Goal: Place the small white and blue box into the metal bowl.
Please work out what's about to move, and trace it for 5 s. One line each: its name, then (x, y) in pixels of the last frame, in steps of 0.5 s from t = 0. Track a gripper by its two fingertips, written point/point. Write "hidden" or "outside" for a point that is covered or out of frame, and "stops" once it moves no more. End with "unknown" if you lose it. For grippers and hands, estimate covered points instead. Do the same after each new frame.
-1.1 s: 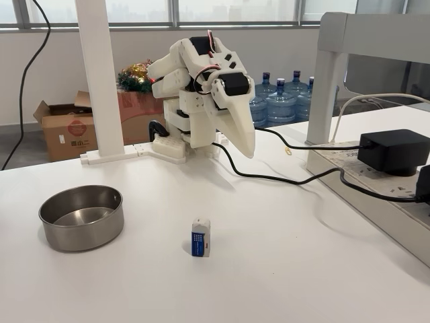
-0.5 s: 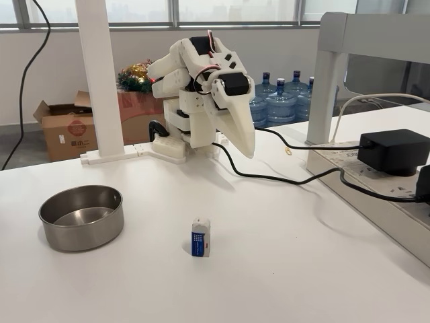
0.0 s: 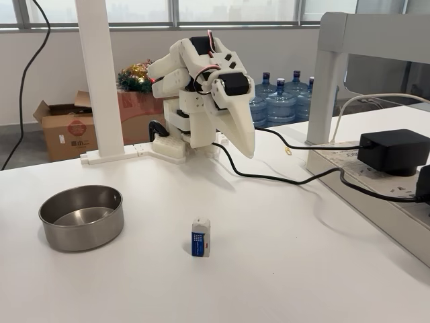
gripper: (253, 160)/(253, 159) (253, 160)/(253, 159) (252, 163)/(253, 163) (252, 156)/(252, 156) (224, 169)/(223, 169) (220, 202)/(219, 202) (218, 206)/(187, 209) (221, 226)/(182, 231) (223, 240)/(183, 245) (217, 249)/(176, 254) (213, 250)/(190, 252)

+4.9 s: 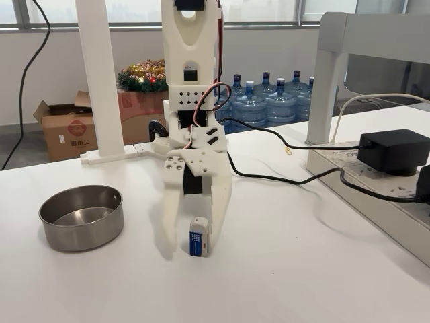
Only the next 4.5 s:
small white and blue box: (199, 237) (203, 231) (152, 202) (102, 172) (101, 199) (103, 216) stops
gripper: (213, 250)/(182, 253) (213, 248)/(205, 249) (183, 214)/(174, 214) (94, 170)/(87, 169) (68, 177)/(56, 174) (124, 159)/(111, 156) (291, 84)/(290, 83) (310, 128)/(310, 127) (263, 155)/(263, 155) (261, 155)/(261, 155)

